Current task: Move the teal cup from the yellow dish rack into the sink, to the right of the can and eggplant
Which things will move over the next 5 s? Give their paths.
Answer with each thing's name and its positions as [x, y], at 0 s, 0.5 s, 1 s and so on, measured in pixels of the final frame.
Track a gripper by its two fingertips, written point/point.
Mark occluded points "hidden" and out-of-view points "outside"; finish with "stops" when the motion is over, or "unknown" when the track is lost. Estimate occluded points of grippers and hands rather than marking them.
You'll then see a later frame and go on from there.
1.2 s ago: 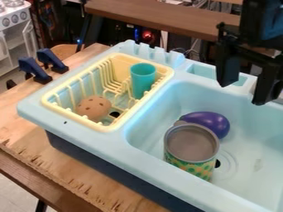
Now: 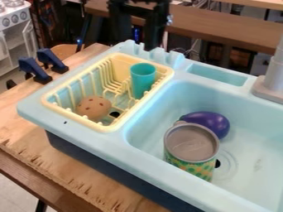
teal cup: [143, 81] [143, 81] [143, 81] [143, 81] [143, 79] [145, 75] [147, 70] [156, 68] [197, 72] [224, 86] [243, 106]
black robot gripper: [123, 41]/[150, 49] [114, 47]/[138, 55] [112, 54]/[135, 63] [121, 61]/[143, 71] [125, 61]/[145, 70] [129, 59]/[144, 65] [132, 57]/[143, 60] [143, 56]/[150, 57] [183, 59]/[191, 60] [210, 72]/[218, 74] [229, 91]/[238, 93]

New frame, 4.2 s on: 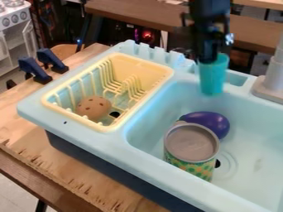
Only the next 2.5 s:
teal cup: [213, 74] [232, 94] [250, 114] [262, 134] [266, 147] [267, 146]
black robot gripper: [199, 61]/[207, 62] [218, 80]/[226, 81] [236, 99]/[245, 101] [250, 118]/[259, 121] [254, 114]/[269, 121] [249, 78]/[278, 93]

